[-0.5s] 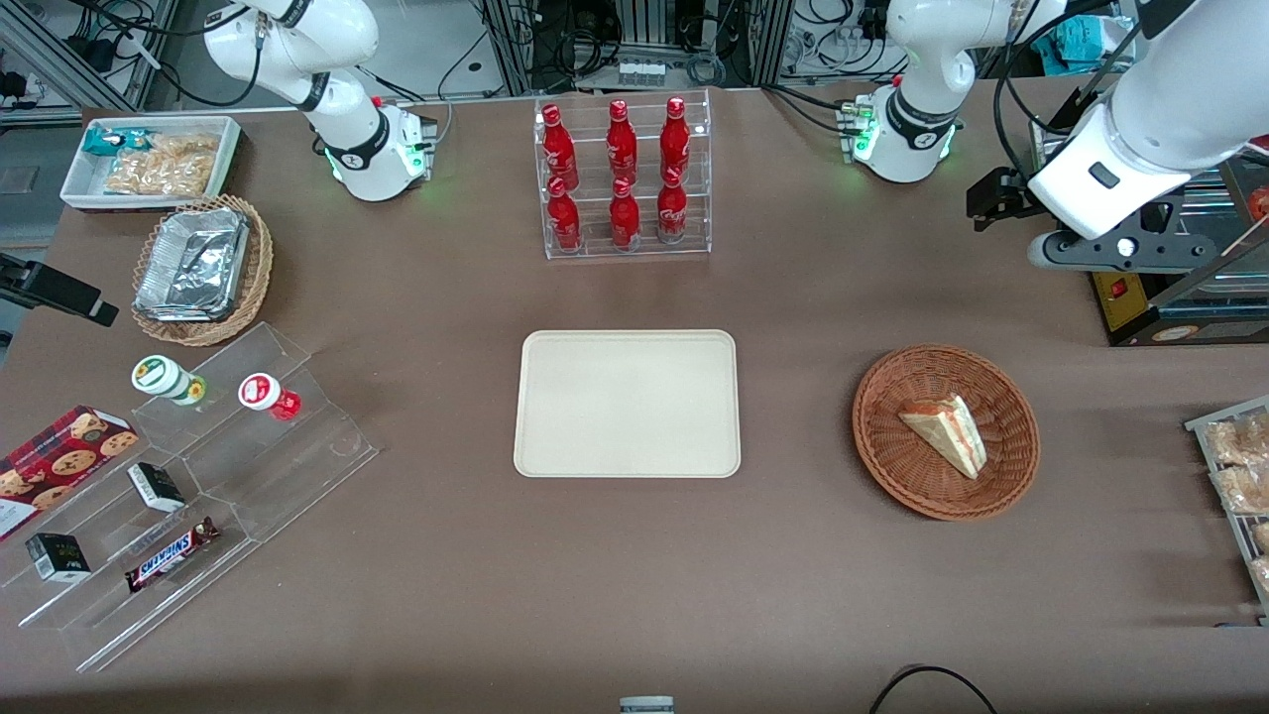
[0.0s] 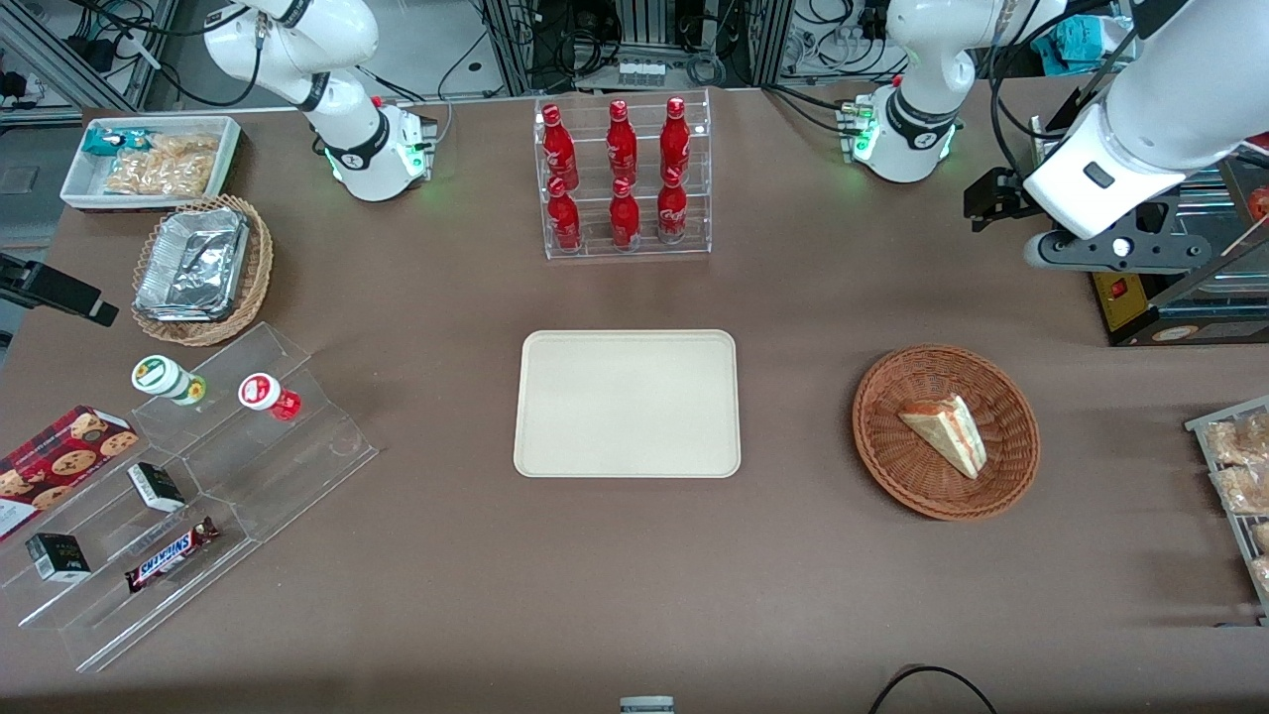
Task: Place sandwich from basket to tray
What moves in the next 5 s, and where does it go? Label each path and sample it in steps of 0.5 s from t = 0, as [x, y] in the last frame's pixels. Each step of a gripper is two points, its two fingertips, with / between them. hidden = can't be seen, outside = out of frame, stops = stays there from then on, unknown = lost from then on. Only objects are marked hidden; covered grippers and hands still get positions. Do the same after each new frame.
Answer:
triangular sandwich: [948, 432] [948, 432] [948, 432] [948, 432] [948, 432] [948, 432] [946, 435] [890, 424] [752, 383] [657, 385] [627, 391]
gripper: [979, 224]/[1065, 226] [963, 270]/[1042, 270] [921, 352]/[979, 331] [923, 382]/[969, 353] [930, 418]/[962, 377] [925, 430]/[954, 389] [927, 434]/[945, 407] [898, 406]/[912, 397] [739, 333]/[749, 332] [657, 344]/[668, 344] [620, 360]/[638, 359]

